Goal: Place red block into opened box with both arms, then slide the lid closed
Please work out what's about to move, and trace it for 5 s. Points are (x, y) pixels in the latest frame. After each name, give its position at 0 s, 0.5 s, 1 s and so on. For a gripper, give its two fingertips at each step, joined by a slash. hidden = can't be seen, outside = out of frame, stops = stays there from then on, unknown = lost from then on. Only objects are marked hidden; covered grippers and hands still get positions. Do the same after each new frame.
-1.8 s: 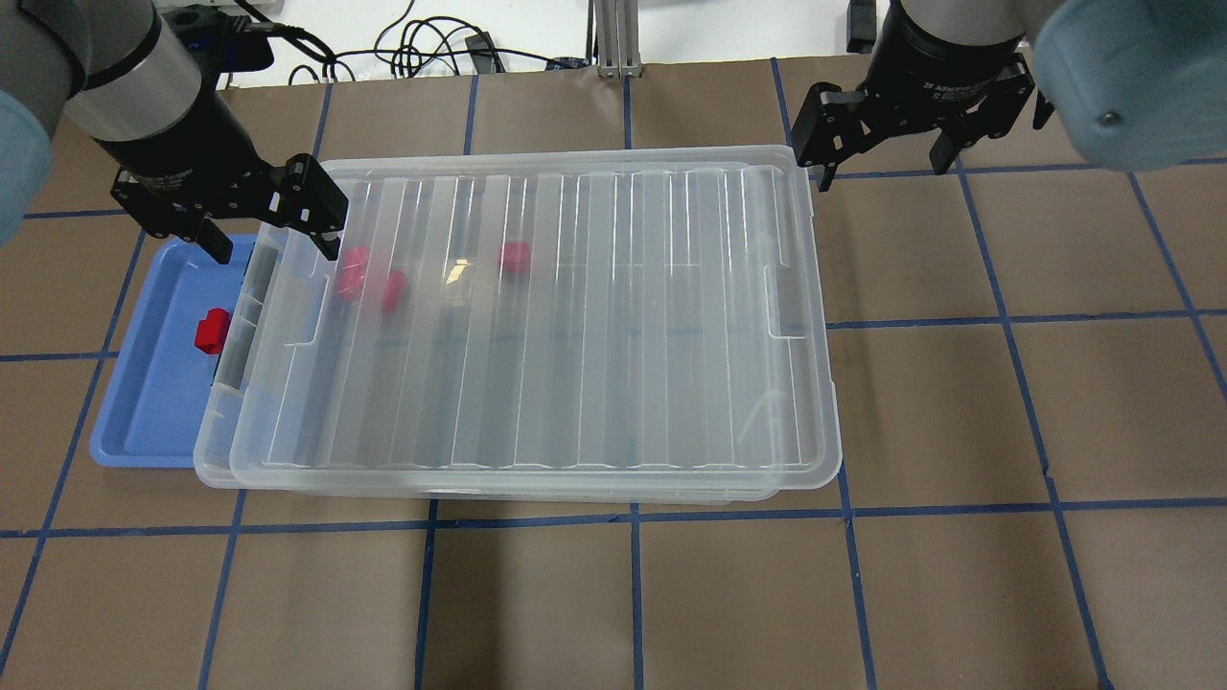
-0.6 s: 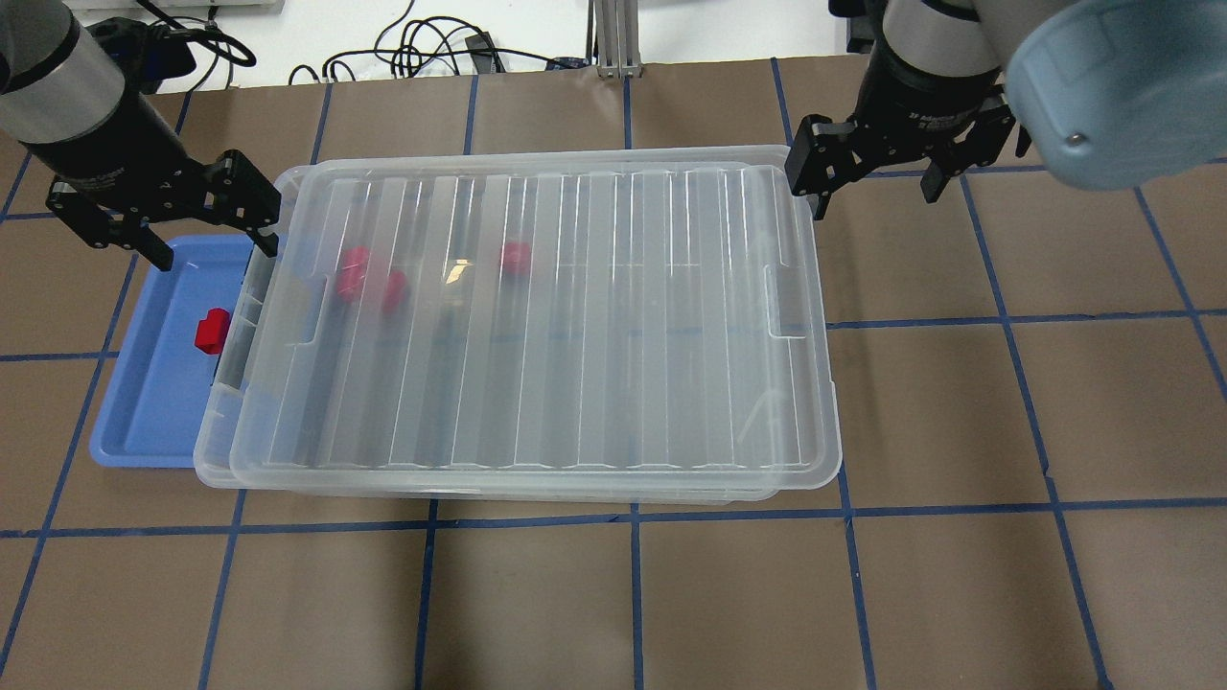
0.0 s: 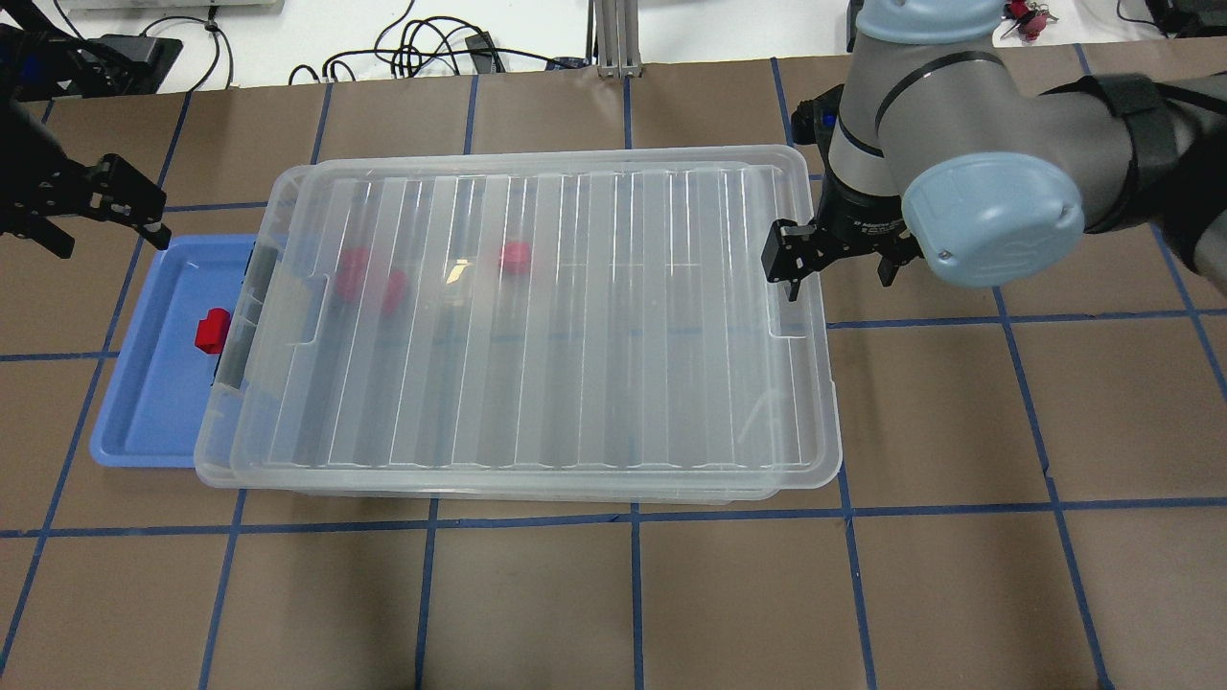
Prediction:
clear plastic lid: (544, 316) (547, 316) (563, 315) (619, 314) (655, 313) (683, 312) (708, 312) (723, 312) stops
red block: (213, 332) (213, 332) (213, 332) (213, 332) (213, 332) (200, 315) (182, 275) (201, 218) (281, 248) (329, 293) (344, 323)
robot's left gripper: (74, 252)/(163, 244) (59, 265)/(136, 263) (125, 294)/(191, 291) (173, 317)/(231, 312) (191, 332)/(246, 326) (206, 324)/(228, 321) (157, 264)/(182, 261) (198, 212)/(227, 207) (299, 250)/(328, 245) (330, 309)/(357, 304) (346, 339)/(372, 334)
robot's right gripper: (795, 290)/(881, 278) (795, 299)/(878, 286) (815, 299)/(899, 286) (878, 287)/(964, 278) (927, 284)/(1017, 270) (954, 282)/(1047, 267) (983, 282)/(1077, 264) (990, 280)/(1085, 262) (948, 225)/(1045, 213) (888, 183)/(997, 178) (867, 170)/(976, 169)

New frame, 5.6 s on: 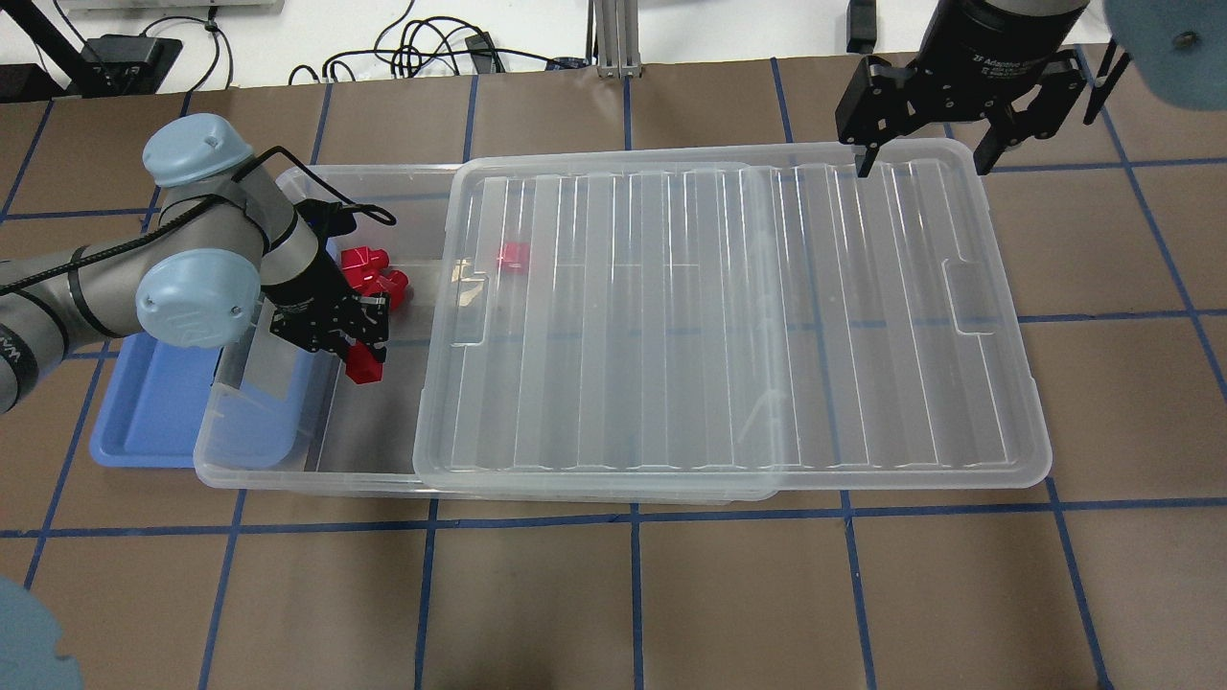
clear plastic lid: (723, 312) (723, 312) (723, 312) (723, 312) (723, 312) (723, 312) (723, 312) (723, 312) (686, 312) (650, 312) (592, 314)
robot's left gripper: (359, 362)/(384, 358) (364, 365)/(388, 361) (368, 368)/(392, 364) (368, 370)/(394, 366) (343, 358)/(402, 348) (314, 329)/(383, 318) (247, 269)/(332, 258) (225, 255)/(322, 248) (251, 288)/(347, 285) stops
robot's right gripper: (865, 167)/(974, 165) (865, 167)/(973, 166) (865, 168)/(973, 166) (866, 170)/(974, 167) (877, 172)/(985, 169) (987, 182)/(1098, 169) (1057, 263)/(1158, 252) (1034, 328)/(1126, 321) (1002, 323)/(1089, 320) (935, 321)/(1021, 317) (868, 317)/(954, 313)

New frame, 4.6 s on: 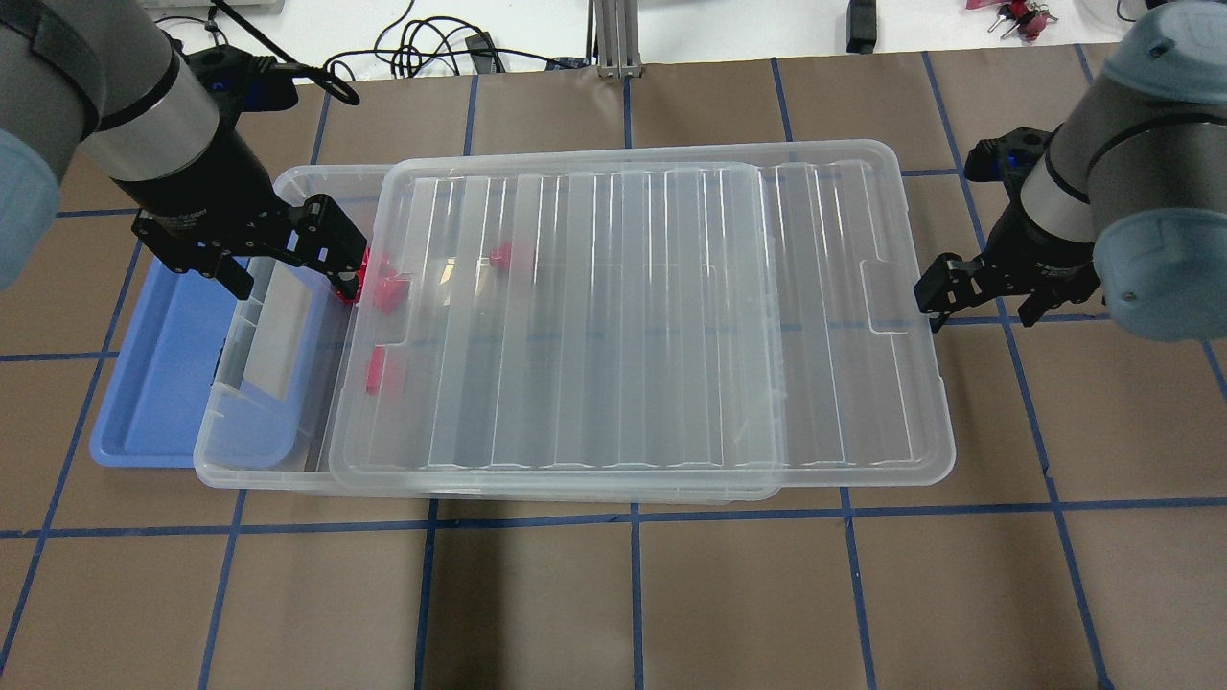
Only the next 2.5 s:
clear plastic lid: (640, 312) (575, 314) (548, 316) stops
robot's right gripper: (917, 320)/(1003, 315) (855, 316)/(940, 312) (829, 310)/(913, 306) (834, 262)/(923, 258) (844, 202)/(949, 194) (845, 200)/(951, 193)

